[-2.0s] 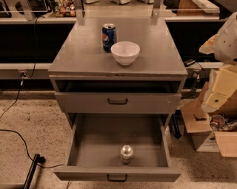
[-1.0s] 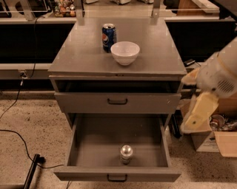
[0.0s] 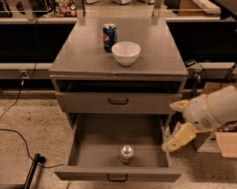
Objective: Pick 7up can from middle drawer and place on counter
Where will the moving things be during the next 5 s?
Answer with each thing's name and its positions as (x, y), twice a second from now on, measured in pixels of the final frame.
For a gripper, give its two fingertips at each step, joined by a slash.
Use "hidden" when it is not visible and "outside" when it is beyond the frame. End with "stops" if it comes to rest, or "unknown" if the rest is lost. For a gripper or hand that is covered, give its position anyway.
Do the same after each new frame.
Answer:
robot gripper with yellow fingers: (164, 148)/(171, 106) (151, 154)/(156, 109) (137, 159)/(142, 113) (125, 165)/(130, 119) (118, 173)/(123, 129) (116, 172)/(123, 131) (115, 171)/(123, 133) (118, 170)/(127, 135) (120, 169)/(130, 135) (120, 164)/(129, 136) (119, 157)/(124, 142)

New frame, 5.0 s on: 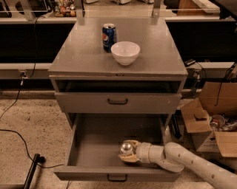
silver 7up can: (127, 151) (128, 147) (135, 138) (150, 121) (164, 101) (173, 85) (177, 75) (179, 54) (176, 44) (171, 43) (167, 49)
robot gripper with yellow fingers: (119, 157)/(124, 142) (122, 153)/(125, 138) (127, 146)/(130, 129) (142, 128)/(144, 111) (157, 106)/(157, 91) (167, 90)/(166, 74) (169, 80)/(170, 64) (170, 59)/(173, 42) (167, 46)/(170, 32) (163, 43)/(166, 31) (158, 49)/(163, 37)

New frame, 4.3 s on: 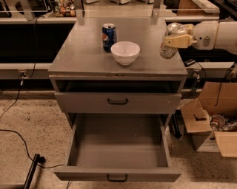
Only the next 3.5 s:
silver 7up can: (172, 41) (168, 47) (164, 53) (161, 57) stops
robot gripper with yellow fingers: (164, 41)/(167, 29) (160, 47)/(164, 35) (156, 53)/(161, 40) (152, 58)/(158, 44) (150, 65)/(160, 42) (150, 65)/(159, 42) (155, 63)/(164, 37) (161, 61)/(170, 33)

